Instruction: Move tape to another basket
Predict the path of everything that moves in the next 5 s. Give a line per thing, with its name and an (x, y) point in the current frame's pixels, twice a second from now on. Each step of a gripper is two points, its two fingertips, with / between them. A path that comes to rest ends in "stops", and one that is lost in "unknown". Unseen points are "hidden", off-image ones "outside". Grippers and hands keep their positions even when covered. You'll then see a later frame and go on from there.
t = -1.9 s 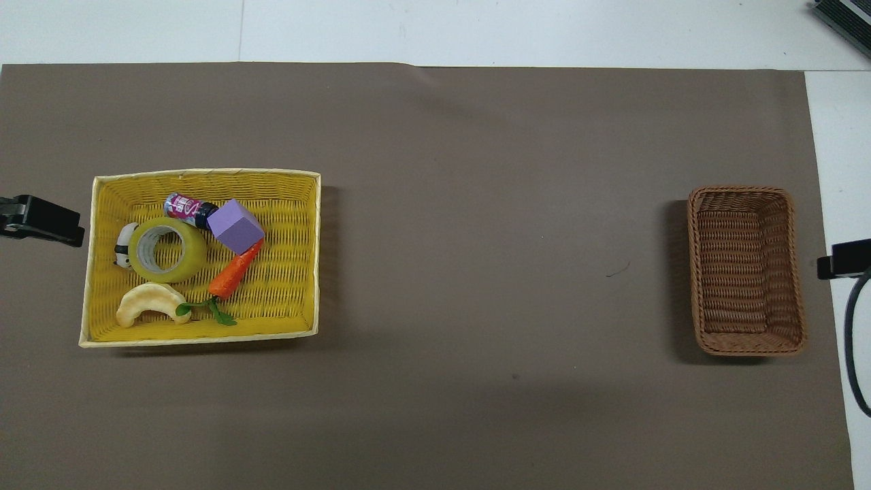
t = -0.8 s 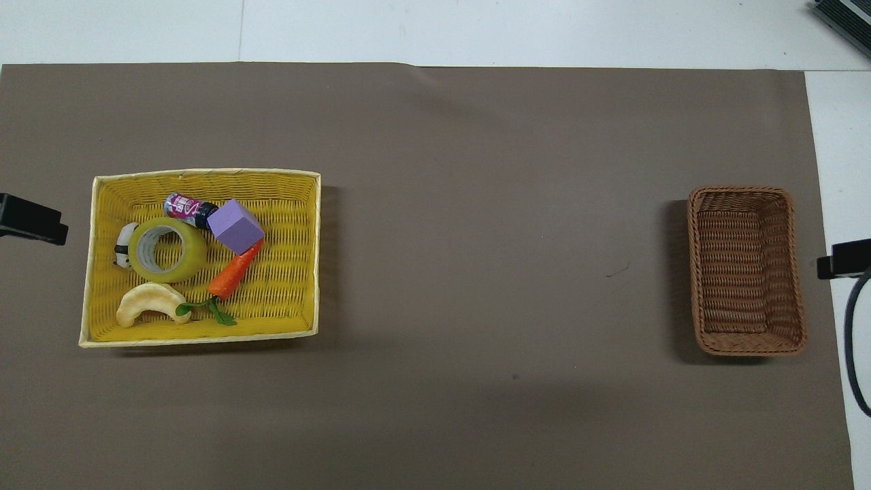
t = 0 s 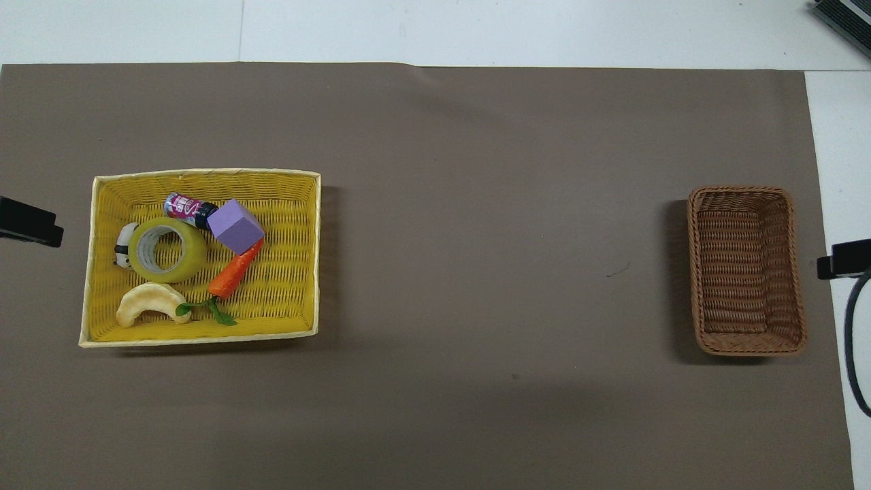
yellow tape roll: (167, 250) (167, 250) (167, 250) (167, 250) (167, 250) (167, 250) (170, 254) (159, 247) (214, 232) (267, 238) (382, 259)
robot's left gripper: (50, 236)/outside (44, 236)/outside (59, 223)/outside (113, 235)/(51, 233) (156, 261)/(107, 249) (159, 258)/(126, 250) (156, 253)/(145, 250) (125, 234)/(113, 232) (192, 235)/(179, 238) (323, 259)/(309, 264) (397, 281)/(382, 287)
robot's right gripper: outside/(825, 269) outside/(825, 269) outside/(825, 269) outside/(825, 269) outside/(825, 269) outside/(825, 269) outside/(825, 269) outside/(825, 269) outside/(825, 269) outside/(845, 281) (789, 298)/(732, 296)

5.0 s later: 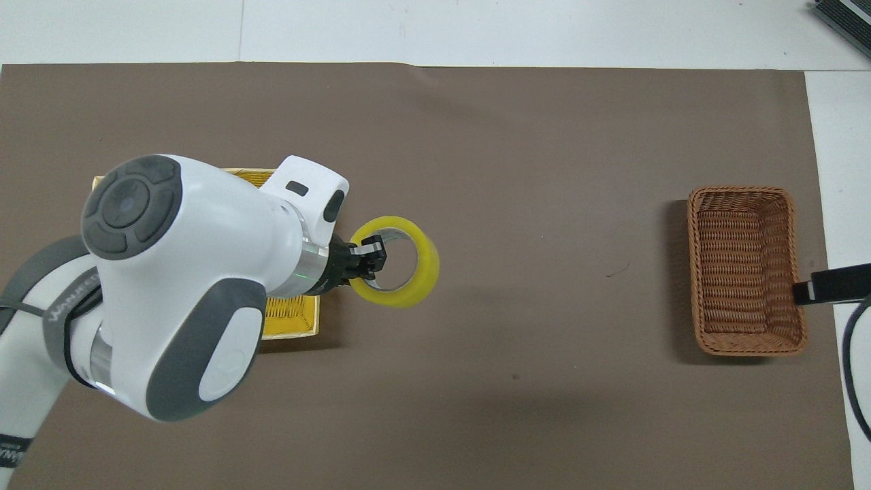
yellow tape roll: (393, 261) (414, 269) (423, 272) (423, 272) (431, 280) (438, 284) (447, 284) (485, 273) (624, 240) (699, 243) (736, 258)
robot's left gripper: (397, 281)/(382, 287) (396, 281)/(381, 287) (396, 281)/(381, 287) (399, 284)/(385, 290) (409, 291)/(394, 297) (416, 293)/(401, 299) (428, 286)/(394, 300) (403, 241)/(342, 274) (278, 218)/(218, 249) (162, 231)/(93, 239) (103, 255)/(24, 247)
robot's right gripper: (779, 298)/(724, 296) (690, 299)/(654, 292) (593, 293)/(558, 284) (521, 293)/(480, 283) (501, 291)/(459, 280) (484, 301)/(448, 293) (473, 297)/(459, 293) (530, 268)/(530, 268) (659, 246)/(658, 246) (727, 253)/(727, 253) (737, 263)/(736, 263)

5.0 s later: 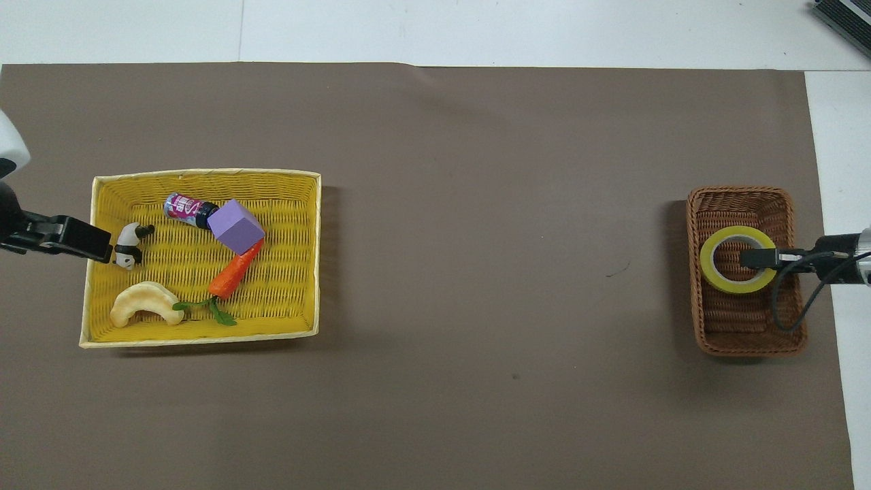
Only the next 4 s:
robot's right gripper: (738, 263)/(736, 262) (764, 256)/(739, 253) (814, 216)/(773, 219) (809, 215)/(751, 209) (783, 246)/(717, 229) (835, 254)/(760, 233) (867, 254)/(790, 240) (865, 258)/(785, 247) outside/(797, 251)

